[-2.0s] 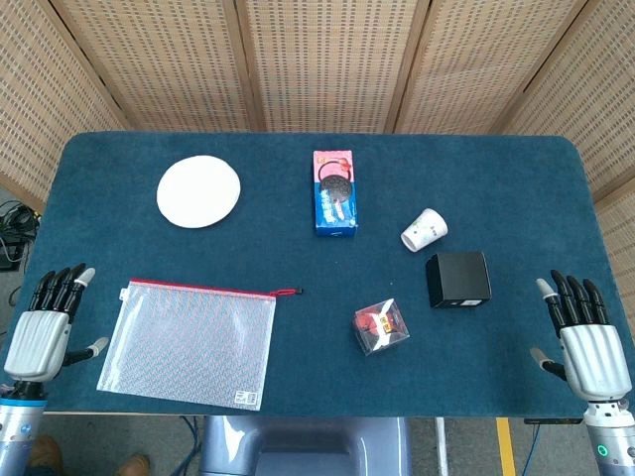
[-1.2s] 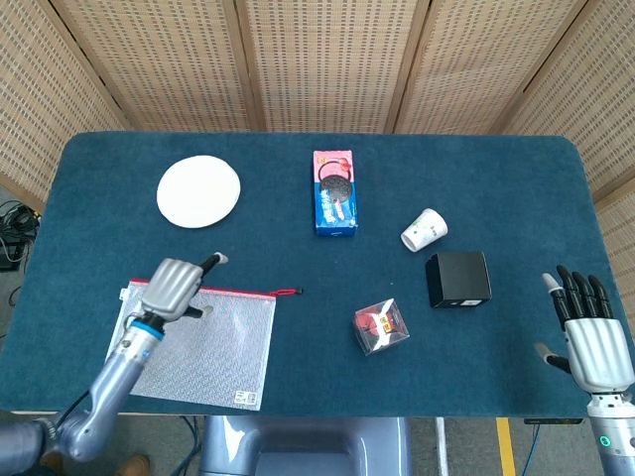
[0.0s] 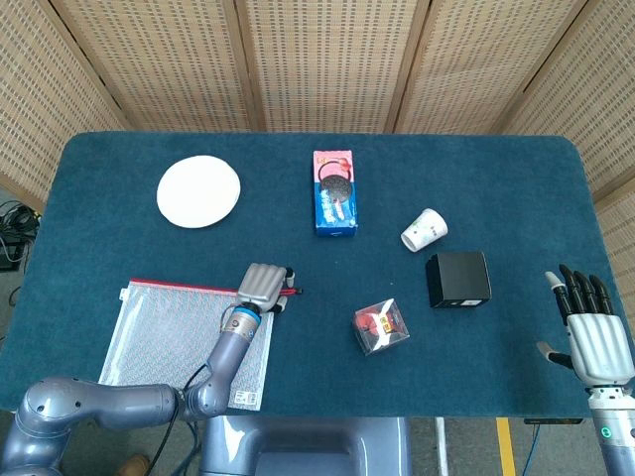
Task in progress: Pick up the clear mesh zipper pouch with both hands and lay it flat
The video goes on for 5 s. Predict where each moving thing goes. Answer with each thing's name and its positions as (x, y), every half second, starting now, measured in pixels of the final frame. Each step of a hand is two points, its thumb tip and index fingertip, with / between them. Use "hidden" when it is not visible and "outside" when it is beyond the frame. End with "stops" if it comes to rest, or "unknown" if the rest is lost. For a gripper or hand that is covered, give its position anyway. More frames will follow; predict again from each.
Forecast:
clear mesh zipper pouch: (190, 343) (190, 343) (190, 343) (191, 343) (193, 342) (195, 340) (225, 326) (261, 312) (270, 309) (278, 308) (285, 307)
left robot hand: (284, 300)/(291, 284) (286, 301)/(292, 286) (286, 298)/(292, 286) (288, 298)/(292, 288) (288, 295)/(292, 287) (285, 286)/(289, 279) (296, 271)/(300, 265) (314, 258)/(319, 251) (323, 254)/(328, 247) (331, 255)/(336, 247) (331, 258)/(337, 250)
right robot hand: (540, 344)/(548, 274) (540, 343)/(549, 273) (539, 345)/(547, 274) (537, 345)/(546, 274) (534, 346)/(542, 274) (527, 345)/(533, 274) (476, 319)/(473, 244) (405, 303)/(401, 239) (355, 297)/(353, 248) (330, 289)/(334, 253) (335, 274)/(339, 253)

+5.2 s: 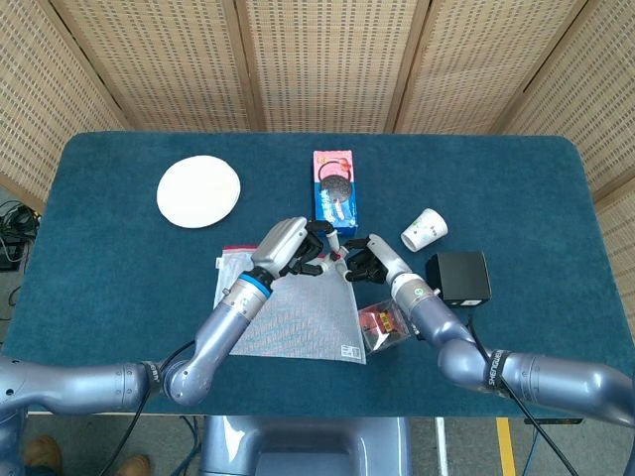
clear mesh zipper pouch: (288, 305) (291, 305) (300, 310) (312, 300) (317, 281) (331, 260) (344, 252) (334, 260) (282, 297) (279, 301) (279, 301)
left robot hand: (329, 260)/(336, 251) (319, 257)/(326, 248) (303, 245)/(308, 236) (289, 241)/(292, 232) (258, 233)/(261, 225) (233, 228)/(234, 221) (219, 227)/(220, 218) (221, 229)/(218, 210) (214, 239)/(197, 171) (156, 250)/(144, 178) (81, 296)/(65, 224)
right robot hand: (340, 266)/(341, 252) (339, 263)/(342, 249) (335, 257)/(337, 242) (340, 241)/(343, 228) (359, 224)/(363, 209) (385, 207)/(390, 189) (406, 199)/(414, 182) (407, 203)/(419, 176) (404, 231)/(429, 161) (454, 263)/(464, 184) (526, 302)/(518, 231)

